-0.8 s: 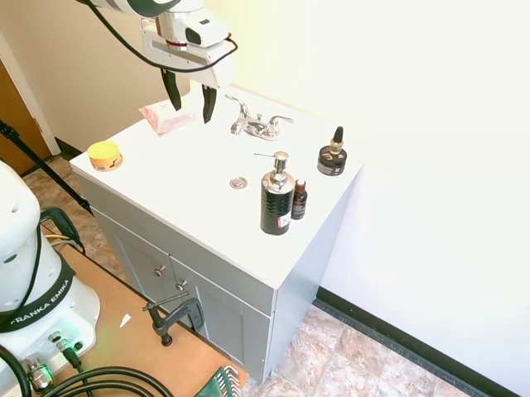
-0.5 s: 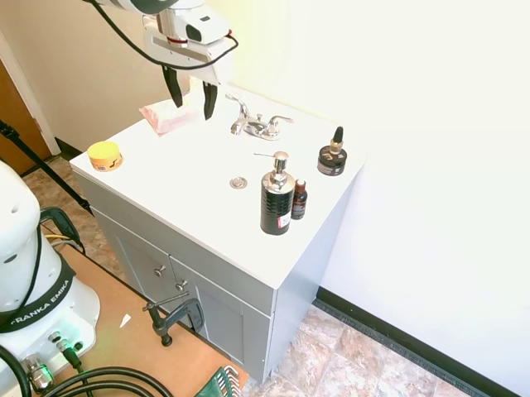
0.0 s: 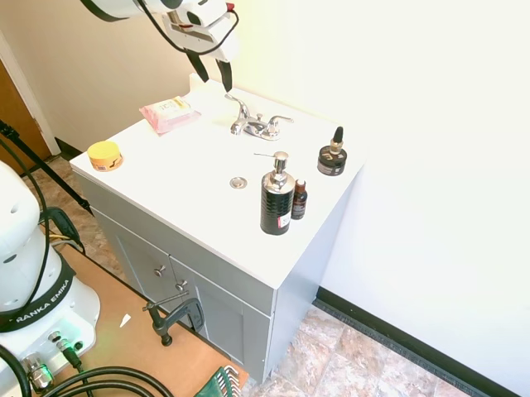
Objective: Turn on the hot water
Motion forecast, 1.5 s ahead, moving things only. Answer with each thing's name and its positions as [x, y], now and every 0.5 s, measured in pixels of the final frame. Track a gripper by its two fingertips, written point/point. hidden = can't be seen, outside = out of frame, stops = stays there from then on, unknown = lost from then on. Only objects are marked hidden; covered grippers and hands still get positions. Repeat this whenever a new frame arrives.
robot gripper with black fingers: [205, 82]/[228, 91] [227, 82]/[246, 92] [233, 93]/[251, 104] [232, 106]/[250, 114]

